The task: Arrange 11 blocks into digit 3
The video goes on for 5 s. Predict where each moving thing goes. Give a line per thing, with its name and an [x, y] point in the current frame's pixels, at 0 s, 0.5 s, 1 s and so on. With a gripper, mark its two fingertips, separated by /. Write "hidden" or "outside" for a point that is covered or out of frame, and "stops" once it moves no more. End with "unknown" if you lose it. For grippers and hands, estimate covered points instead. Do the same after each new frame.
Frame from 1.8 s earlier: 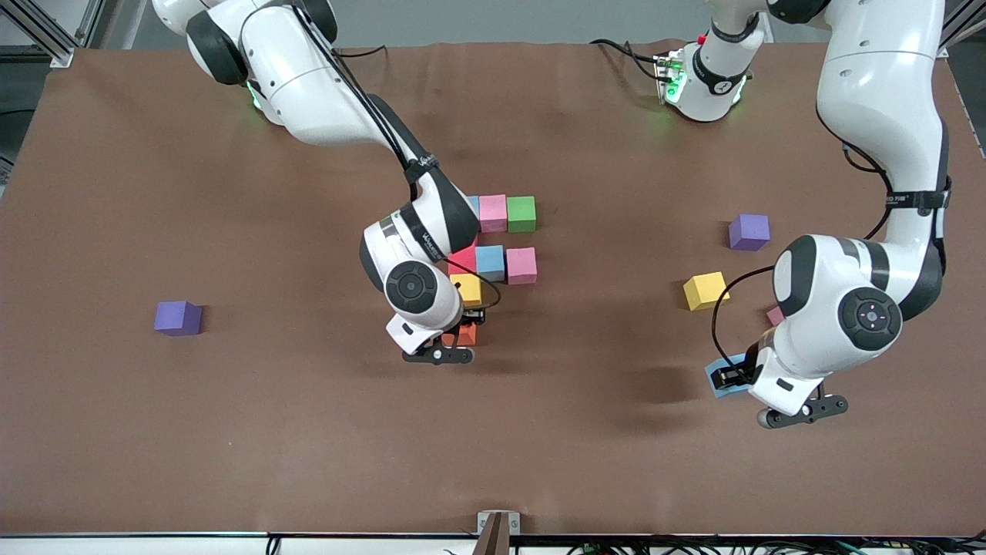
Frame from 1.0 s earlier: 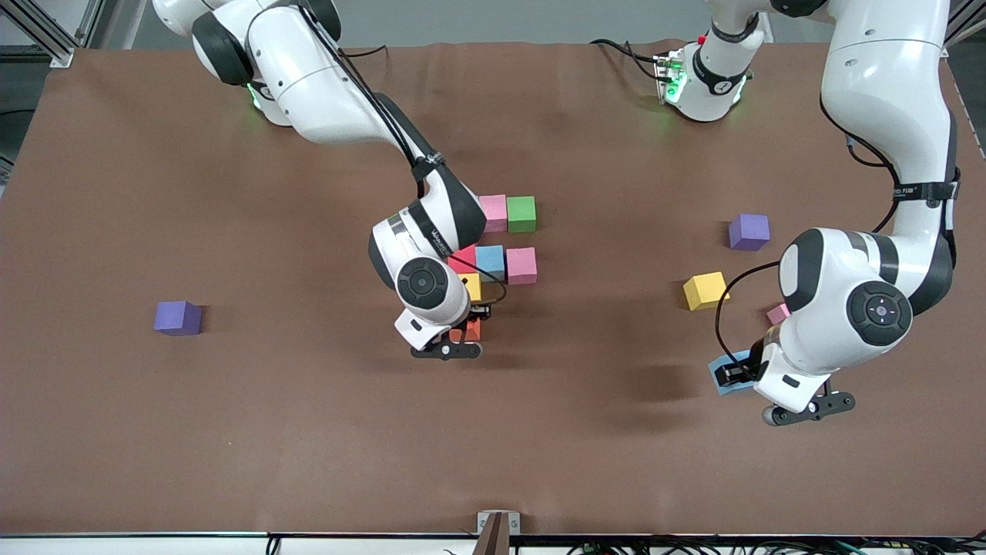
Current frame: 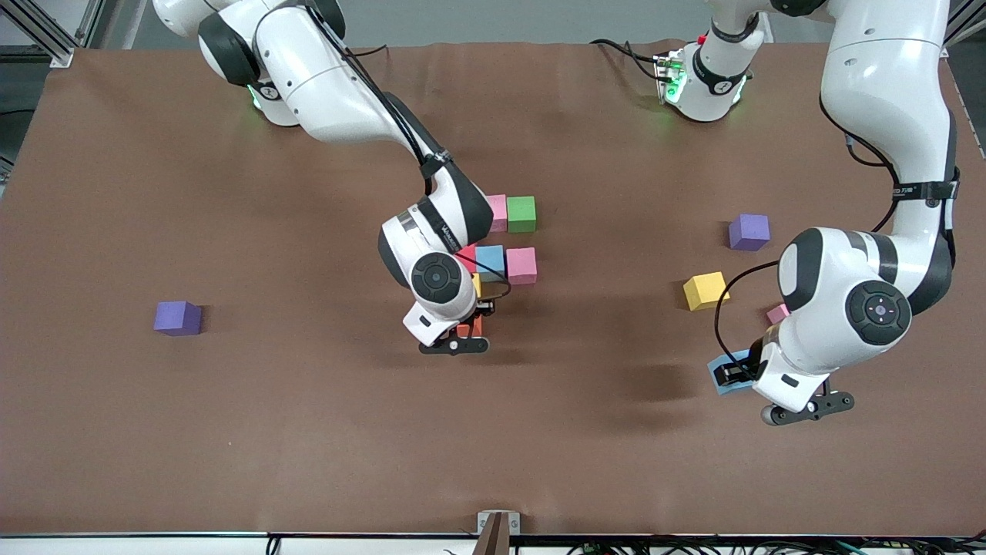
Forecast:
light blue block: [732, 373] [726, 370] [690, 362] [658, 353] [635, 345] [612, 336] [571, 324] [522, 318] [508, 310] [508, 314] [506, 321]
robot's left gripper: [724, 381]/[753, 374] [719, 379]/[748, 373] [696, 376]/[724, 367] [645, 362]/[671, 349] [628, 356]/[653, 342] [607, 349]/[628, 331] [570, 339]/[581, 315] [524, 332]/[525, 306] [509, 320]/[510, 296] [510, 325]/[510, 300] [508, 334]/[507, 309]
robot's right gripper: [451, 314]/[475, 313] [451, 313]/[475, 312] [450, 314]/[474, 313] [442, 314]/[481, 312] [441, 314]/[483, 312] [424, 307]/[469, 307] [294, 325]/[345, 337] [93, 291]/[147, 302] [16, 254]/[76, 259] [22, 239]/[86, 243] [27, 234]/[90, 237]

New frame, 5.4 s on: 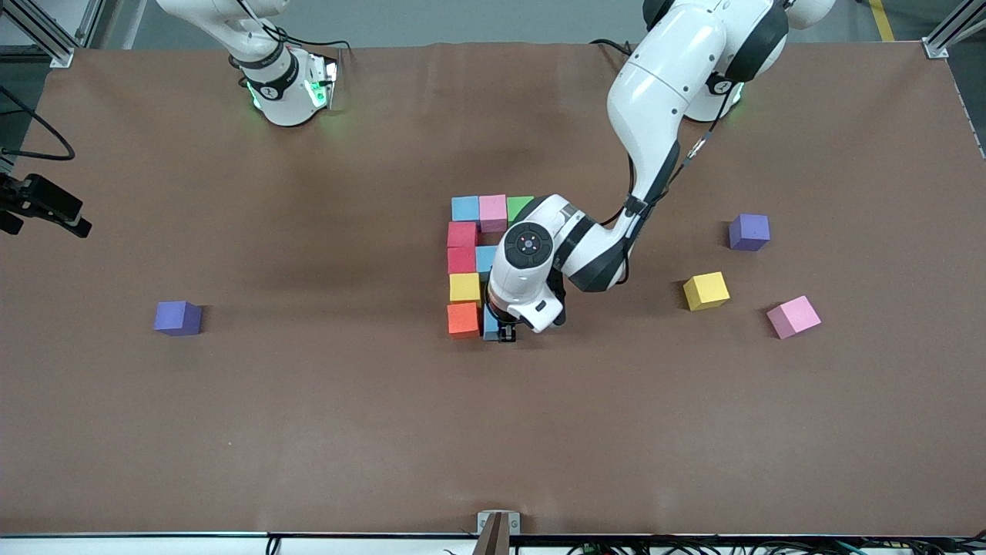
yellow block: [706, 291] [706, 291] [706, 291] [706, 291] [706, 291] [706, 291] [706, 291] [706, 291] [706, 291] [692, 297] [638, 311]
robot's left gripper: [502, 335]/[501, 310] [500, 334]/[500, 310] [501, 335]/[501, 306] [496, 334]/[503, 294] [556, 334]/[579, 294] [663, 335]/[693, 303] [708, 308]/[745, 292] [706, 299]/[745, 289] [696, 299]/[734, 291] [688, 305]/[713, 300] [640, 325]/[663, 312]
robot's right gripper: [23, 229]/[87, 232] [17, 229]/[81, 232] [27, 230]/[91, 231] [30, 229]/[94, 231] [31, 226]/[96, 227] [28, 225]/[93, 226] [32, 225]/[97, 226] [33, 226]/[99, 226] [36, 226]/[101, 226] stops

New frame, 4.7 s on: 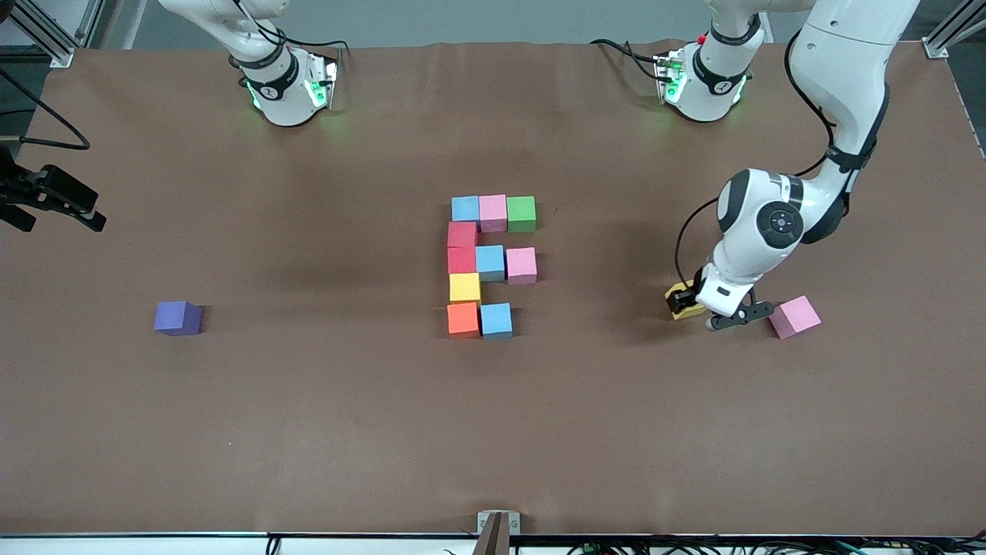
yellow block: [687, 299] [616, 316] [532, 320] [534, 326] [531, 322] [529, 320] stops
robot's left gripper: [677, 311]/[701, 304] [612, 332]/[633, 315] [531, 337]/[539, 312] [540, 344]/[539, 318] [536, 337]/[534, 312] [533, 333]/[531, 309] [532, 334]/[530, 310] [531, 335]/[529, 311] [529, 335]/[528, 311] [527, 334]/[526, 310] [526, 342]/[524, 303]

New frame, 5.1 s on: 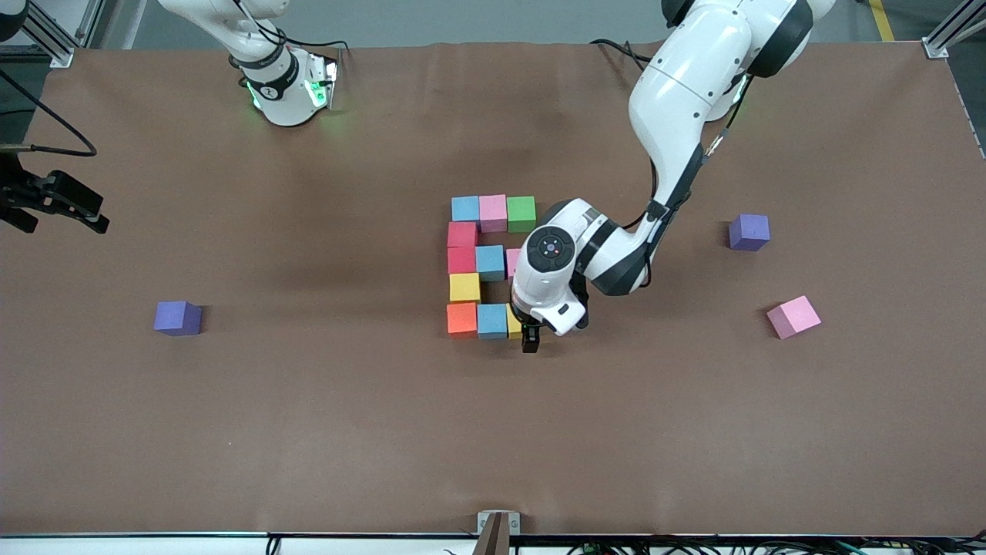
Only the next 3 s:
robot's left gripper: [526, 344]/[525, 305] [551, 331]/[564, 288] [655, 304]/[698, 269] [757, 245]/[821, 229] [830, 186]/[904, 182] [810, 173]/[879, 174] [799, 162]/[867, 163]

